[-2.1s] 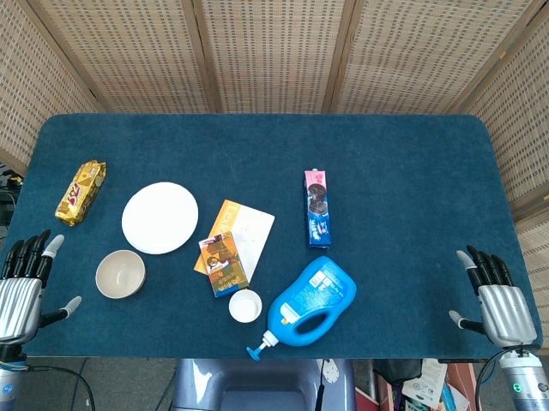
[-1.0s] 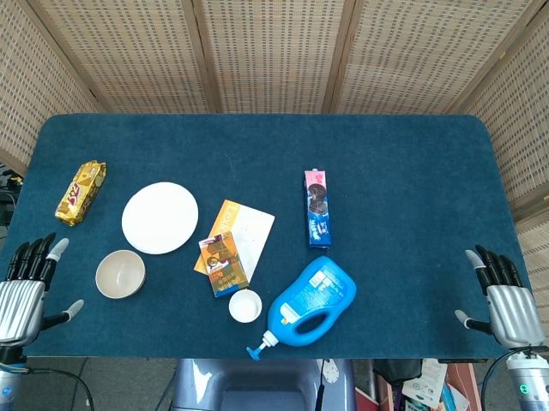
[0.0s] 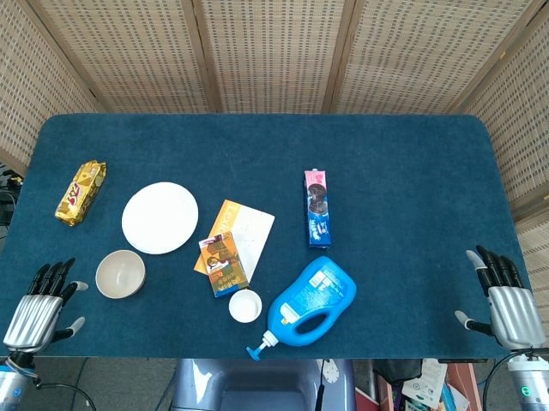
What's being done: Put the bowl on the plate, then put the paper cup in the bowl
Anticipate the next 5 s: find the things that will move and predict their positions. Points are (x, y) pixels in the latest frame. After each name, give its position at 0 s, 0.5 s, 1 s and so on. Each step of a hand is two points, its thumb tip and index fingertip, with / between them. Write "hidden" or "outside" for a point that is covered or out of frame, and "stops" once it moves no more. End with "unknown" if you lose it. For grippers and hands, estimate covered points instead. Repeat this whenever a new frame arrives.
beige bowl: (120, 274) (120, 274) (122, 272) (123, 267) (118, 253) (118, 222) (135, 209) (141, 209) (150, 208) (151, 212) (150, 213)
left robot hand: (83, 319)/(87, 286) (94, 307)/(98, 280) (105, 298)/(107, 278) (112, 289)/(112, 276) (109, 276)/(108, 263) (111, 245)/(109, 233) (127, 230)/(129, 219) (131, 231)/(133, 219) (141, 229)/(142, 218) (145, 240)/(148, 213) (144, 240)/(149, 205)
right robot hand: (456, 312)/(468, 251) (458, 311)/(471, 251) (459, 310)/(472, 250) (460, 310)/(474, 249) (460, 309)/(474, 249) (460, 309)/(474, 249) (463, 308)/(478, 248) stops

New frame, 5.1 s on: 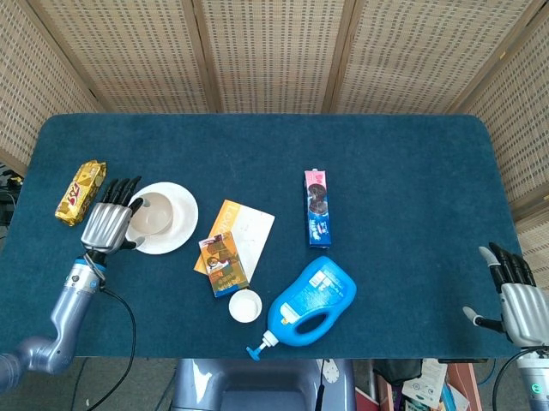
white paper cup: (245, 306) (245, 306) (245, 306) (245, 306) (245, 306) (244, 303) (234, 286) (190, 246) (130, 214) (119, 213) (135, 212)
left robot hand: (143, 239)/(148, 204) (184, 259)/(201, 227) (211, 291)/(230, 267) (217, 311)/(237, 291) (223, 316)/(240, 300) (227, 313)/(238, 301) (219, 301)/(229, 288) (179, 265)/(184, 248) (125, 233)/(124, 213) (116, 231)/(115, 211) (130, 229)/(131, 209)
right robot hand: (464, 307)/(480, 247) (468, 307)/(485, 247) (474, 306)/(496, 246) (476, 305)/(499, 245) (477, 305)/(500, 245) (478, 304)/(502, 245) (479, 304)/(502, 245) (477, 305)/(501, 245) (474, 306)/(496, 246) stops

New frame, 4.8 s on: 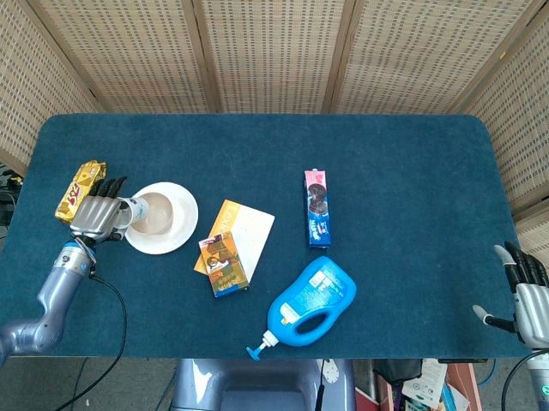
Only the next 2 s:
white paper cup: (128, 212) (147, 212) stops
left robot hand: (124, 229)/(125, 210) (139, 229)/(141, 207) (139, 227)/(141, 193) (130, 228)/(131, 192) (115, 274)/(106, 220)

